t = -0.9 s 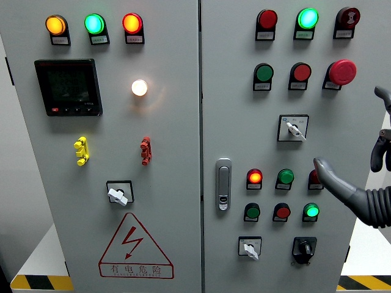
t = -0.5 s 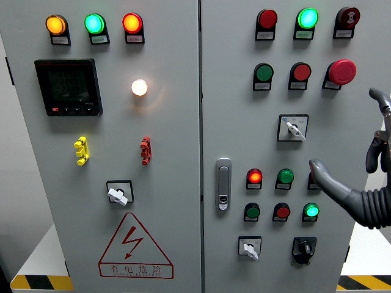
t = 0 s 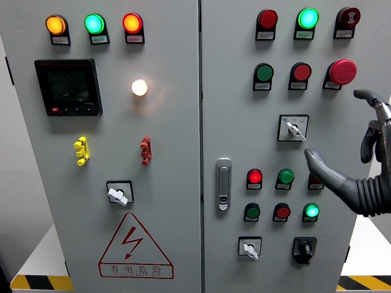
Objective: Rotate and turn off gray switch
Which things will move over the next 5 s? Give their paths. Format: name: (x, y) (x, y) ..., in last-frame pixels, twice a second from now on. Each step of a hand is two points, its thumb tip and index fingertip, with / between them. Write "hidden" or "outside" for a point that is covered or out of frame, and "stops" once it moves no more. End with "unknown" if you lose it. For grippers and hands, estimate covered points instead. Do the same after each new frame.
gray robot hand: (307, 151)/(355, 93) (302, 142)/(336, 116) (292, 140)/(322, 128) (285, 141)/(314, 132) (282, 142)/(311, 134) (281, 143)/(309, 134) (280, 143)/(308, 135) (282, 139)/(307, 135) (282, 138)/(305, 136) (282, 135)/(304, 136) (284, 134)/(304, 136)

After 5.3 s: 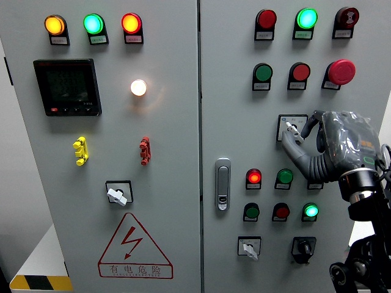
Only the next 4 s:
gray robot hand: (285, 132)/(303, 136) (287, 129)/(302, 136) (287, 127)/(301, 136) (288, 126)/(301, 137) (291, 125)/(302, 139) (300, 121)/(307, 131) (320, 121)/(320, 122) (339, 135)/(337, 123) (348, 147)/(354, 115)

